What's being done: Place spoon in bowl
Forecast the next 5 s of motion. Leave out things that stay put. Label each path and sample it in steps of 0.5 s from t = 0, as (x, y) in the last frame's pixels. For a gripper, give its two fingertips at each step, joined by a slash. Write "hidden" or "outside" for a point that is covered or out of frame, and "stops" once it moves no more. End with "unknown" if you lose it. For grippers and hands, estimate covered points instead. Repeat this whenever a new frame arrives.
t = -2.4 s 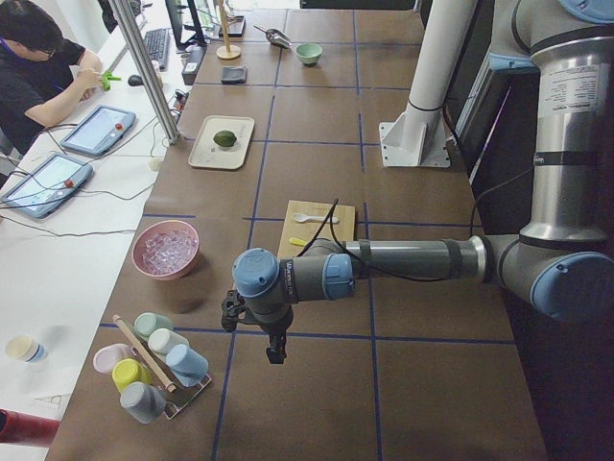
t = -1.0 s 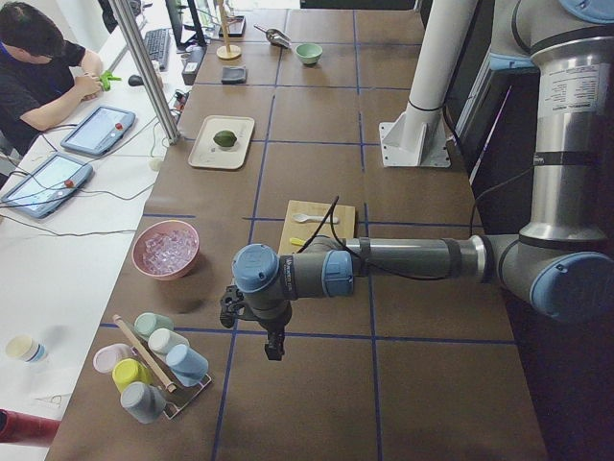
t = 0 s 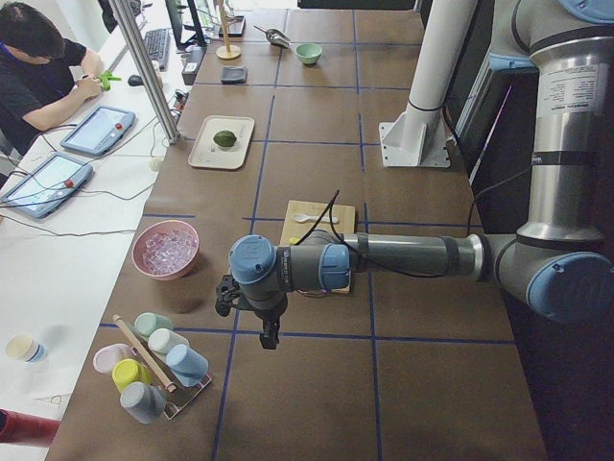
green bowl: (309, 54) (309, 54) (309, 54) (309, 54) (309, 54) (307, 53) (302, 52) (297, 50) (296, 59) (308, 102) (309, 117)
robot's right gripper: (301, 10)/(301, 3) (307, 28)/(309, 21) (313, 45)/(313, 37) (313, 50)/(313, 42) (311, 52)/(311, 46) (309, 51)/(309, 50) (307, 44)/(307, 44) (300, 32)/(300, 32) (301, 58)/(301, 58) (315, 104)/(315, 103) (313, 123)/(313, 123)

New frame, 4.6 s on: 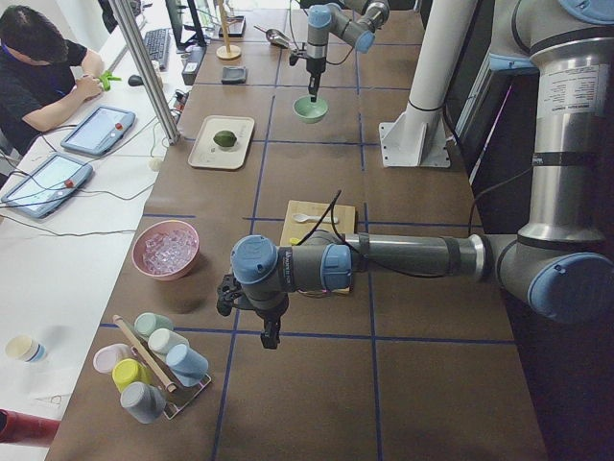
green bowl: (310, 109) (309, 118) (308, 128) (308, 133) stops
robot's left gripper: (276, 341)/(282, 306) (277, 342)/(283, 307) (278, 342)/(283, 307) (277, 342)/(283, 307) (277, 341)/(282, 306) (263, 328)/(273, 294) (280, 250)/(286, 222) (307, 214)/(308, 191) (314, 222)/(315, 202) (312, 227)/(313, 208) (312, 227)/(313, 211)
robot's right gripper: (315, 109)/(316, 108) (312, 124)/(313, 123) (313, 125)/(313, 124) (312, 124)/(313, 122) (310, 124)/(314, 114) (306, 116)/(310, 106) (293, 82)/(298, 74) (285, 53)/(287, 45) (289, 33)/(288, 25) (291, 28)/(290, 20) (291, 27)/(290, 19)

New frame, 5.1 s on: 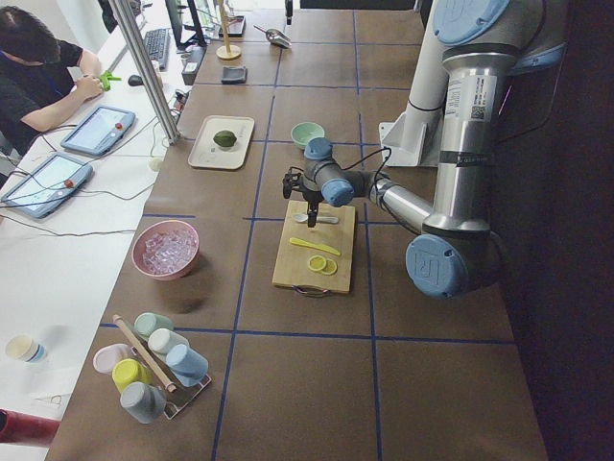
white spoon: (314, 219) (314, 219) (314, 214) (317, 200) (319, 186) (319, 134) (318, 126) (317, 121) (315, 126) (316, 133) (315, 134)
robot's left gripper: (312, 227)/(313, 211) (313, 226)/(314, 214) (314, 222)/(314, 219) (317, 214)/(317, 211) (320, 183)/(320, 180) (319, 138)/(319, 136) (321, 124)/(321, 122) (316, 127)/(316, 124) (315, 128)/(315, 126) (316, 132)/(314, 123) (315, 134)/(313, 118)
robot's right gripper: (291, 27)/(290, 19) (290, 26)/(289, 18) (290, 26)/(289, 18) (290, 25)/(289, 17) (291, 24)/(291, 16) (299, 19)/(298, 11) (306, 16)/(304, 9) stops

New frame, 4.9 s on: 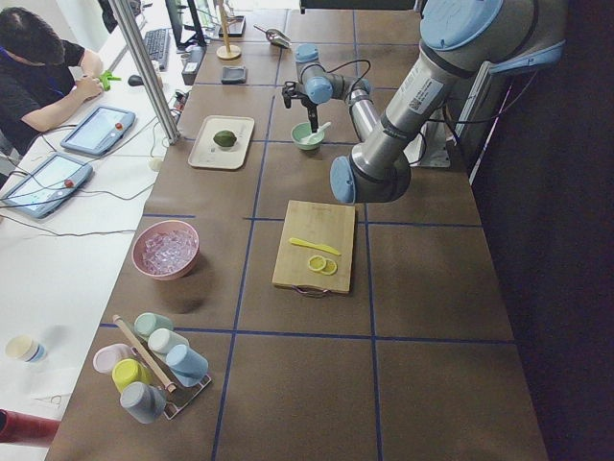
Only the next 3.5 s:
robot's left gripper: (316, 134)/(313, 118) (309, 135)/(307, 119) (295, 153)/(296, 136) (284, 191)/(290, 170) (278, 257)/(287, 230) (274, 322)/(284, 289) (275, 341)/(283, 306) (276, 344)/(283, 309)

